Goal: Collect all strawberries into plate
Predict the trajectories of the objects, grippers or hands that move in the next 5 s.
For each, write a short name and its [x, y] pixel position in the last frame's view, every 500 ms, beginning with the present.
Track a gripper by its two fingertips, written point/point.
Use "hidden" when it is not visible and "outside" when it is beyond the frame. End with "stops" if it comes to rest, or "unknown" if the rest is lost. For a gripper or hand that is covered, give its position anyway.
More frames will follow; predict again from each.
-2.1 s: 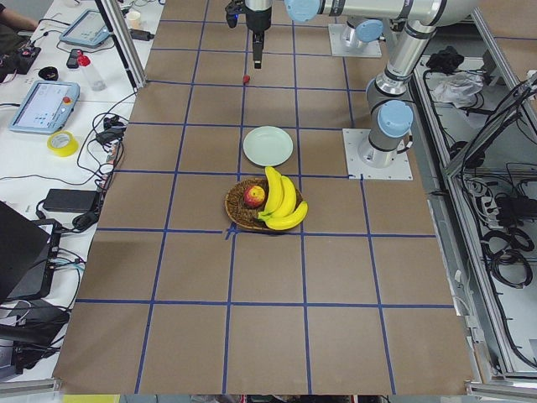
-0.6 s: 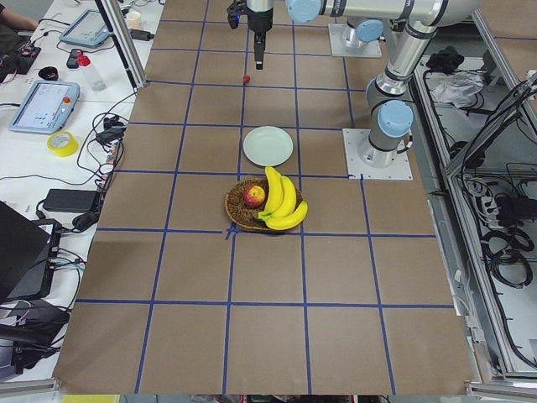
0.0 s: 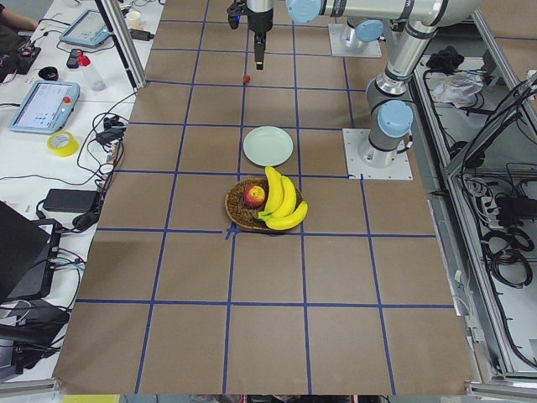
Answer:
red strawberry: [246, 79] [246, 79] [246, 79] [246, 79] [246, 79] [246, 79] [246, 79] [246, 79] [250, 84] [253, 89] [261, 99]
robot's right gripper: outside outside outside outside outside [234, 47]/[236, 34] [238, 75]/[241, 64] [244, 83]/[246, 72] [246, 84]/[247, 78] [249, 88]/[250, 84] [264, 103]/[265, 100]

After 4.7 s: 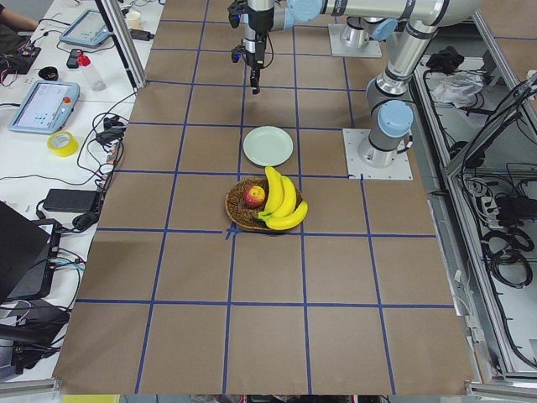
red strawberry: [255, 91] [266, 107] [267, 109] stops
red strawberry: hidden hidden hidden hidden hidden hidden hidden hidden hidden [253, 58] [258, 79]
robot's right gripper: [257, 96]/[258, 93] [267, 106]/[268, 102] [262, 99]/[265, 89] [248, 63]/[251, 53] [245, 44]/[248, 32] [253, 42]/[255, 32] [259, 48]/[260, 39] [259, 49]/[260, 45] [255, 45]/[256, 42] [255, 62]/[256, 58] [262, 88]/[263, 85]

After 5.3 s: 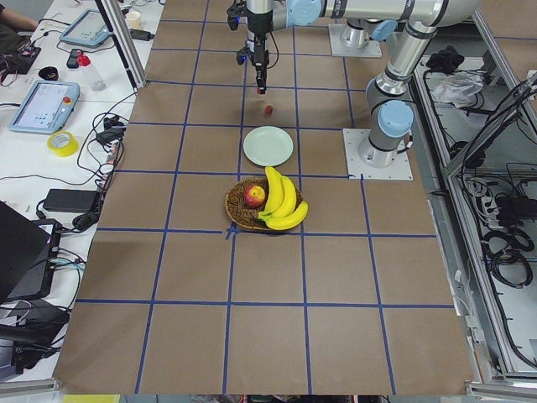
robot's right gripper: [264, 96]/[265, 92] [266, 100]/[268, 96] [254, 85]/[258, 75] [242, 48]/[246, 38] [249, 29]/[251, 18] [261, 36]/[261, 26] [264, 40]/[263, 33] [261, 38]/[261, 34] [259, 42]/[260, 38] [262, 68]/[263, 65] [261, 90]/[262, 87]

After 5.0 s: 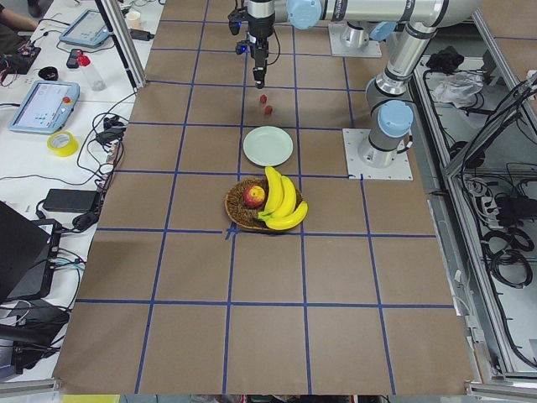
red strawberry: [259, 86] [259, 92] [258, 98] stops
robot's left gripper: [261, 77]/[262, 61] [261, 77]/[262, 61] [261, 77]/[262, 62] [261, 79]/[262, 64] [262, 83]/[262, 67] [254, 92]/[250, 76] [251, 98]/[241, 83] [252, 101]/[240, 89] [255, 103]/[242, 93] [260, 106]/[246, 97] [261, 106]/[251, 99]
robot's right gripper: [261, 90]/[262, 87] [257, 101]/[260, 99] [258, 105]/[262, 99] [254, 97]/[261, 88] [255, 70]/[260, 61] [260, 27]/[263, 17] outside outside outside outside outside

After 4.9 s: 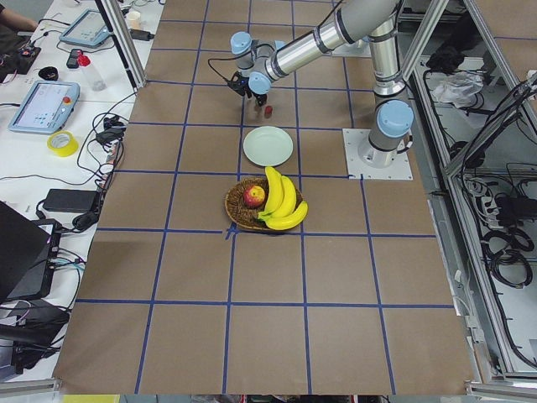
red strawberry: [258, 102] [256, 101] [255, 105] [256, 120] [259, 135] [263, 151] [262, 153] stops
robot's left gripper: [261, 106]/[249, 98] [258, 103]/[253, 100] [255, 107]/[252, 103] [254, 116]/[251, 112] [261, 143]/[259, 139] [264, 154]/[262, 149] [263, 143]/[256, 131] [269, 112]/[258, 102] [271, 110]/[259, 100] [274, 115]/[262, 105] [276, 115]/[265, 106]

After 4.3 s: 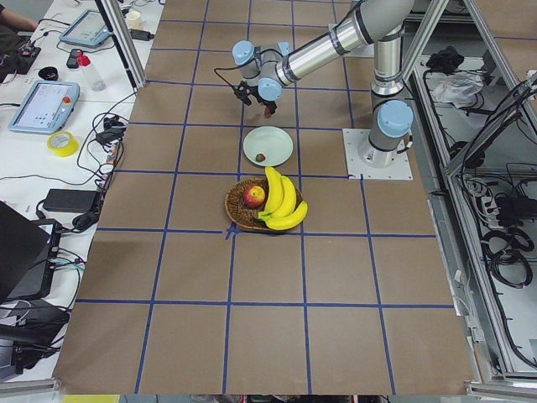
red strawberry: [268, 110] [266, 110] [264, 109] [261, 109] [261, 119] [262, 130] [260, 138] [257, 142] stops
robot's left gripper: [273, 113]/[261, 103] [276, 116]/[265, 106] [274, 112]/[268, 108] [264, 111]/[260, 107] [255, 118]/[252, 115] [265, 137]/[262, 133] [269, 140]/[264, 134] [269, 137]/[261, 124] [265, 118]/[254, 107] [261, 99]/[248, 89] [260, 94]/[248, 83]

